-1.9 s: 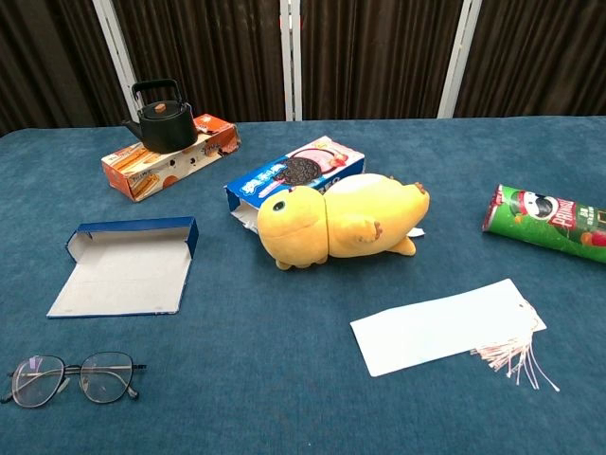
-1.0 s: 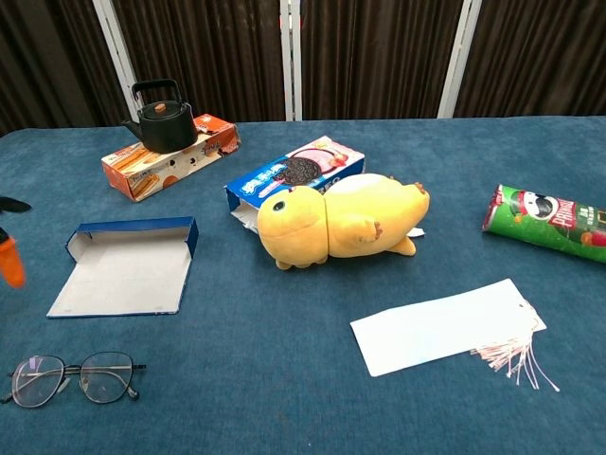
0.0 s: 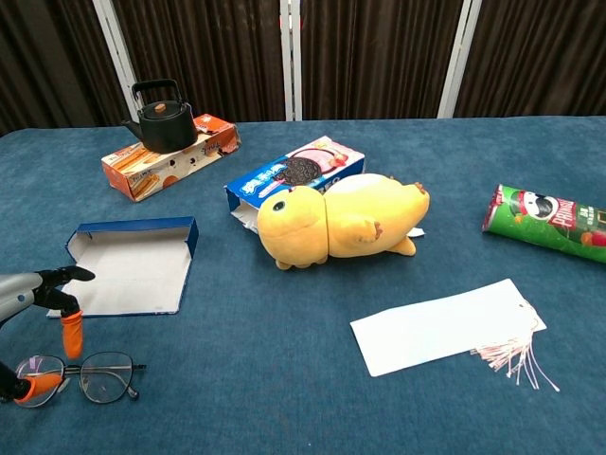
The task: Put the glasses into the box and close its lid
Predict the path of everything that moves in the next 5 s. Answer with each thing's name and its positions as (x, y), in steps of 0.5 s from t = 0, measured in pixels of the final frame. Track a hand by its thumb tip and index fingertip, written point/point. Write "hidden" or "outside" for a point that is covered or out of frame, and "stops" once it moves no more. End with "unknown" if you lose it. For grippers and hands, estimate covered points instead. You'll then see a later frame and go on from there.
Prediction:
thin-framed glasses: (73, 379) (73, 379) (76, 377) (81, 349) (108, 281) (130, 252) (138, 253) (140, 255) (147, 248) (147, 240) (147, 239)
robot hand with orange fingertips: (62, 378)/(74, 357) (71, 373)/(77, 362) (75, 370)/(77, 365) (79, 343)/(79, 340) (105, 275)/(105, 272) (128, 246)/(127, 243) (137, 254)/(147, 197) (144, 266)/(166, 174) (154, 263)/(174, 175) (155, 246)/(169, 160) (141, 241)/(153, 151)

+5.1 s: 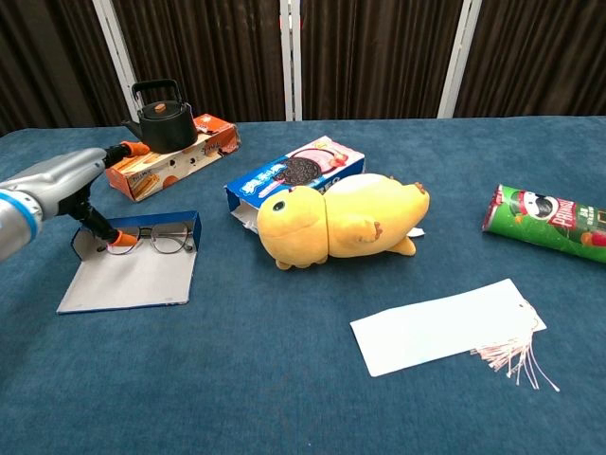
thin-framed glasses: (147, 239) (147, 239) (147, 239) (147, 239) (147, 239) (148, 236) (151, 228) (150, 235) (139, 263) (114, 296) hidden
blue glasses box: (133, 262) (133, 262) (133, 262) (133, 262) (133, 262) (134, 257) (140, 239) (139, 238) (127, 265) (103, 295) (111, 288)
robot hand with orange fingertips: (137, 241)/(149, 149) (104, 288)/(135, 213) (115, 311)/(144, 252) (123, 314)/(149, 260) (125, 314)/(149, 265) (124, 305)/(146, 267) (123, 270)/(142, 258) (121, 254)/(133, 247) (98, 269)/(107, 265) (69, 283)/(80, 283) (100, 272)/(115, 262)

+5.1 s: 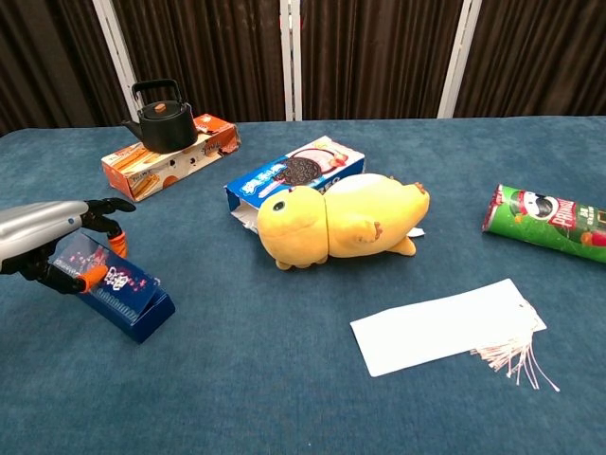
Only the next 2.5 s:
robot hand with orange fingertips: (106, 269)/(122, 258) (88, 262)/(130, 155) (87, 311)/(148, 223) (104, 307)/(136, 266) (94, 300)/(147, 210) (18, 200)/(43, 100)

